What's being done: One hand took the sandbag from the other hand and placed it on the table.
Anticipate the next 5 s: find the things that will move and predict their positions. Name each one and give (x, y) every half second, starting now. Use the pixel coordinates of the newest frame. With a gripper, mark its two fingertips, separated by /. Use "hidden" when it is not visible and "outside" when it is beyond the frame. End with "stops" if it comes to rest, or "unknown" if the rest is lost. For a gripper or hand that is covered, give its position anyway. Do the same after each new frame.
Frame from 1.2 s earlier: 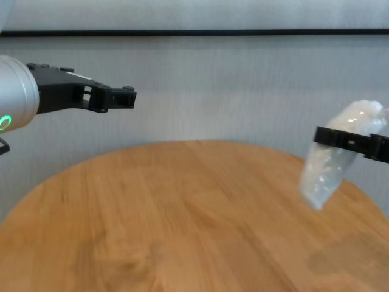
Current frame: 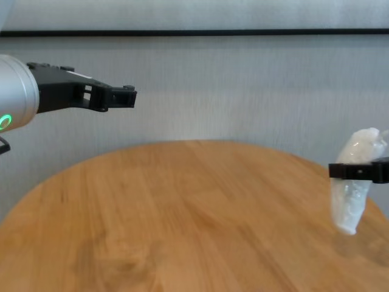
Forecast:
white plastic-wrapped sandbag: (356, 178) (340, 186) (341, 190) (339, 190) (338, 189) (303, 191) (280, 198) (264, 209) (261, 210) stops
robot's right gripper: (326, 168)/(344, 166) (315, 177)/(333, 172) (313, 183)/(331, 177) (311, 184)/(329, 177) (310, 184)/(330, 176) (307, 184)/(334, 174) (307, 184)/(336, 173) (305, 182)/(334, 170) (283, 160)/(313, 145) (247, 134)/(279, 114) (217, 119)/(250, 95)

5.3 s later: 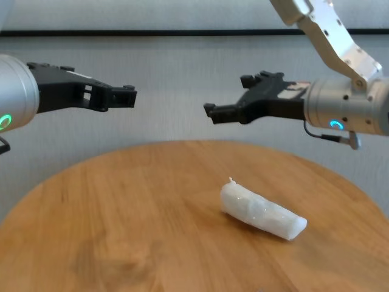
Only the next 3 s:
robot's right gripper: (203, 108)/(236, 84) (187, 97)/(222, 72) (185, 99)/(220, 74) (183, 94)/(219, 70) (180, 98)/(216, 73) (180, 104)/(216, 78) (181, 103)/(216, 77)

